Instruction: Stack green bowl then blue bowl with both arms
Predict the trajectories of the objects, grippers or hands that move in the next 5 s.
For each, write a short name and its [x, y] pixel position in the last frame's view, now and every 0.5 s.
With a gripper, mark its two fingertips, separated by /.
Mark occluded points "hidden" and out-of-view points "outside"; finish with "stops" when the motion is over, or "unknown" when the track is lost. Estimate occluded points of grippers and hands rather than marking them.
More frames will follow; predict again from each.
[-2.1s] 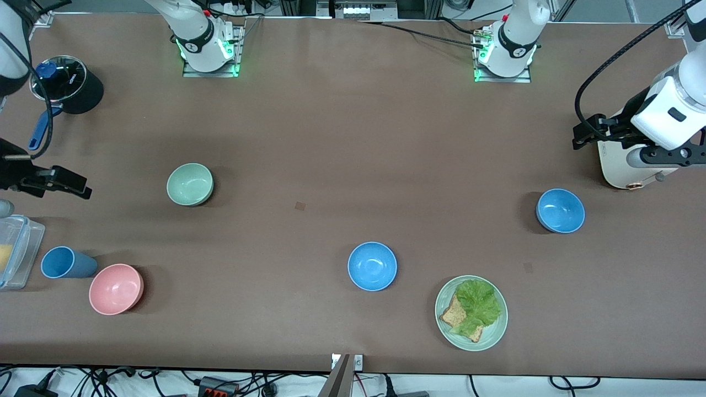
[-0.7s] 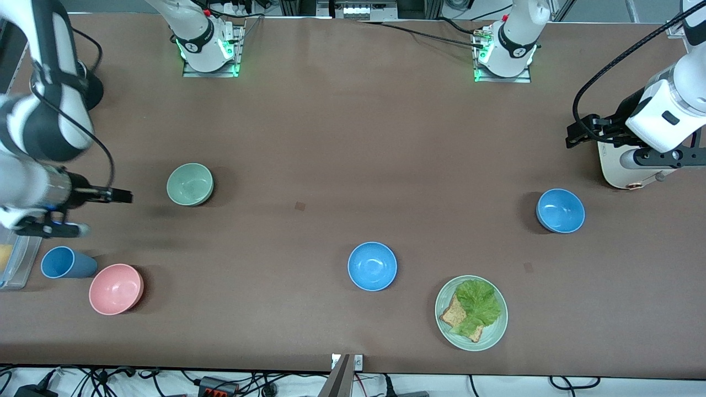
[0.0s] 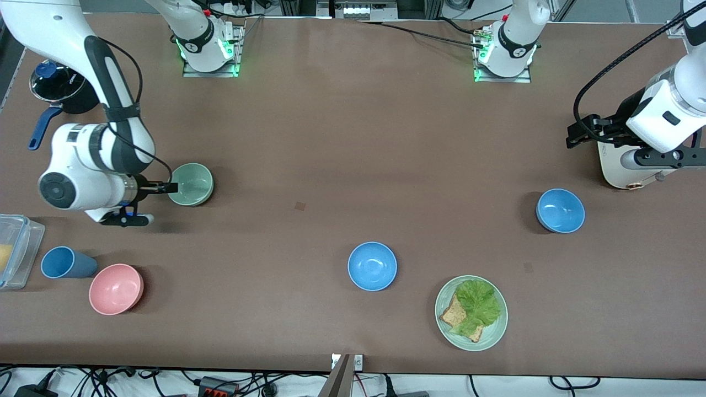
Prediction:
green bowl: [190, 184] [190, 184] [225, 182] [260, 180] [315, 176] [348, 174] stops
robot's left gripper: [569, 144]/[612, 144] [569, 144]/[612, 144] [569, 144]/[612, 144] [570, 144]/[613, 144] [569, 146]/[612, 145] [573, 169]/[613, 165] [589, 200]/[623, 196] [572, 205]/[603, 203] [568, 203]/[598, 203] [565, 209]/[590, 208] [571, 211]/[589, 212]
robot's right gripper: [144, 186]/[174, 187] [156, 181]/[182, 181] [171, 181]/[175, 181] [215, 187]/[216, 187] [300, 170]/[302, 170] [329, 172]/[331, 172] [323, 176]/[338, 178] [249, 188]/[282, 198] [164, 200]/[199, 211] [115, 201]/[151, 211] [47, 191]/[87, 197]

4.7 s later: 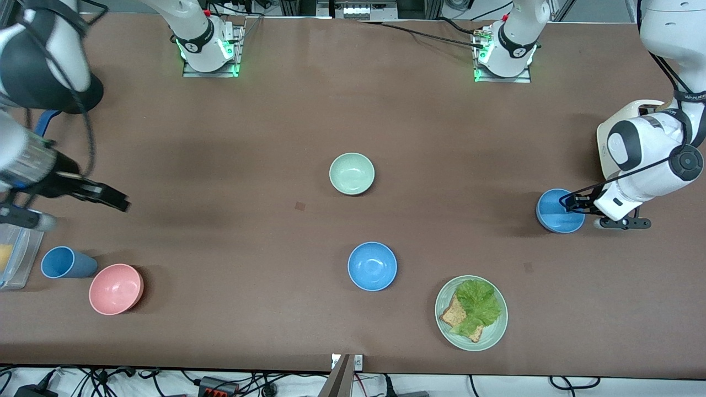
blue bowl: [560, 211] [560, 211] [559, 211] [554, 204] [540, 195] [498, 189] [428, 184] [383, 182] [363, 177] [356, 173] [353, 172]
robot's left gripper: [567, 209]/[590, 210] [570, 212]/[586, 213] [577, 214]/[578, 214] [574, 210]/[575, 210] [567, 197]/[569, 197] [514, 193]/[515, 194] [444, 186]/[446, 186] [399, 177]/[401, 177] [379, 169]/[380, 168] [374, 164]/[376, 163] [371, 163]/[372, 163]
robot's right gripper: [89, 197]/[126, 207] [41, 189]/[82, 192] [35, 176]/[78, 179] [54, 164]/[94, 167] [56, 160]/[97, 161] [55, 153]/[95, 154] stops

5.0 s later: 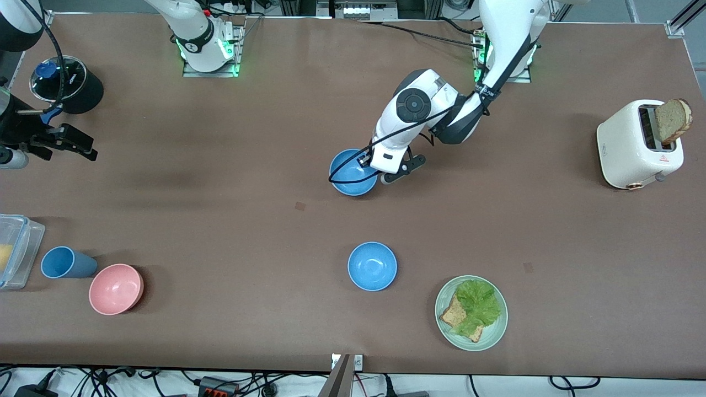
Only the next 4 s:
robot's left gripper: [370, 164]/[372, 163] [367, 166]/[373, 162] [380, 178]/[390, 170] [413, 192]/[430, 180] [459, 207]/[490, 195] [524, 195]/[560, 187] [562, 161]/[602, 157] [554, 151]/[594, 151] [552, 145]/[593, 147]

